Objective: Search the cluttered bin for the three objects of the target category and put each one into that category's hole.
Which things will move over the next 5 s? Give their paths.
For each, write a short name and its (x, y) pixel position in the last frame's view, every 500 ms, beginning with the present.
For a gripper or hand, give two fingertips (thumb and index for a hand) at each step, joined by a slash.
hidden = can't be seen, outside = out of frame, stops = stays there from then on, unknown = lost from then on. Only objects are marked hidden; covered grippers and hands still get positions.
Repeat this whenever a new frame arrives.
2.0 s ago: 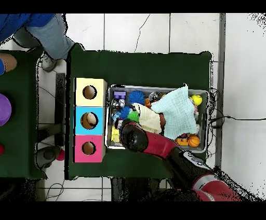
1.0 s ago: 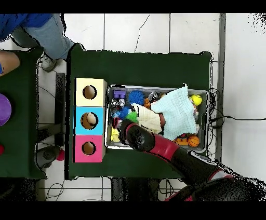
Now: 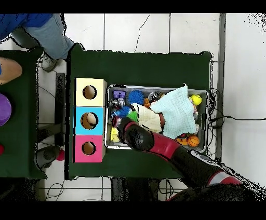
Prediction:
blue and silver plastic wrapper: (116, 115) (116, 116) (116, 118) (116, 118) (114, 119) (109, 121) (102, 123) (96, 126) (89, 125) (85, 126) (84, 127)
purple bowl: (1, 110) (1, 110) (1, 110) (1, 110) (1, 110) (2, 114) (4, 123) stops
human hand: outside outside outside outside outside (1, 121)/(3, 123) (0, 124)/(2, 127) (0, 112)/(3, 114) outside outside outside
gripper: (118, 116)/(118, 117) (117, 117)/(118, 117) (118, 120)/(119, 120) (117, 120)/(118, 120) (117, 120)/(118, 120) (114, 118)/(114, 118) (109, 119)/(109, 119) (102, 124)/(103, 125) (91, 128)/(92, 128) (87, 130)/(88, 130) (87, 130)/(87, 131)

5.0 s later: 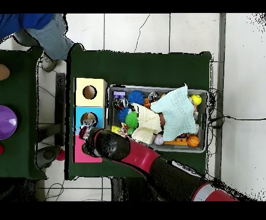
blue and silver plastic wrapper: (84, 127) (82, 127) (82, 127) (84, 127) (86, 126) (87, 125) (91, 124) (94, 119) (96, 116) (100, 113) (108, 110)
gripper: (87, 130)/(87, 131) (84, 130)/(84, 131) (84, 131)/(84, 131) (86, 131)/(87, 131) (88, 130)/(89, 131) (89, 130)/(90, 130) (91, 129)/(92, 129) (95, 124)/(95, 124) (96, 123)/(96, 124) (100, 118)/(101, 119) (110, 112)/(111, 112)

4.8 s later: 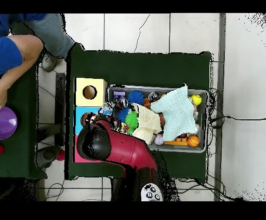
blue and silver plastic wrapper: (105, 111) (112, 109) (109, 114) (105, 115) (99, 116) (94, 117) (90, 120) (85, 120) (77, 118) (66, 115) (66, 119)
human hand: (0, 105)/(1, 109) (0, 107)/(1, 110) (0, 106)/(2, 109) (0, 95)/(1, 98) (0, 90)/(1, 93) (0, 93)/(0, 96) outside outside outside outside outside
gripper: (107, 114)/(107, 114) (112, 114)/(112, 114) (109, 120)/(109, 121) (106, 121)/(106, 121) (100, 119)/(100, 119) (94, 122)/(94, 122) (93, 124)/(94, 124) (94, 122)/(94, 122) (85, 119)/(85, 119) (75, 114)/(75, 115) (78, 121)/(78, 121)

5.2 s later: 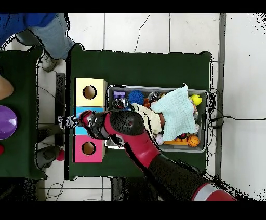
blue and silver plastic wrapper: (69, 122) (79, 132) (75, 136) (72, 138) (71, 139) (70, 138) (73, 133) (74, 130) stops
human hand: outside outside outside outside outside outside (0, 82)/(1, 86) (2, 53)/(1, 59) (11, 27)/(8, 33) (9, 15)/(10, 18) outside
gripper: (81, 124)/(81, 124) (84, 134)/(85, 134) (82, 137)/(82, 138) (80, 140)/(80, 140) (79, 141)/(79, 141) (78, 139)/(78, 139) (80, 136)/(80, 136) (80, 133)/(80, 133) stops

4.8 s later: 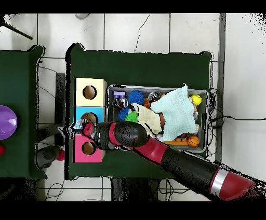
blue and silver plastic wrapper: (73, 128) (72, 128) (76, 123) (80, 117) (81, 116) (83, 117) (84, 120) (84, 120) (81, 122) (88, 120) (91, 119)
gripper: (79, 131)/(79, 131) (79, 131)/(79, 131) (81, 127)/(81, 127) (83, 120)/(84, 120) (85, 118)/(85, 118) (87, 119)/(88, 119) (87, 123)/(87, 123) (87, 123)/(88, 123) (85, 121)/(91, 124) (85, 122)/(91, 125) (87, 127)/(94, 129)

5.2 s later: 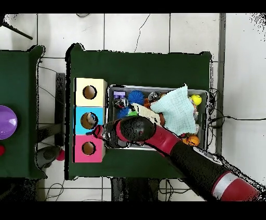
gripper: (91, 133)/(98, 135) (104, 137)/(112, 137) (117, 125)/(126, 123) (130, 112)/(138, 109) (146, 101)/(155, 97) (175, 97)/(185, 94) (198, 99)/(208, 97) (191, 103)/(200, 103) (173, 109)/(181, 111) (162, 116)/(170, 117) (159, 121)/(167, 120)

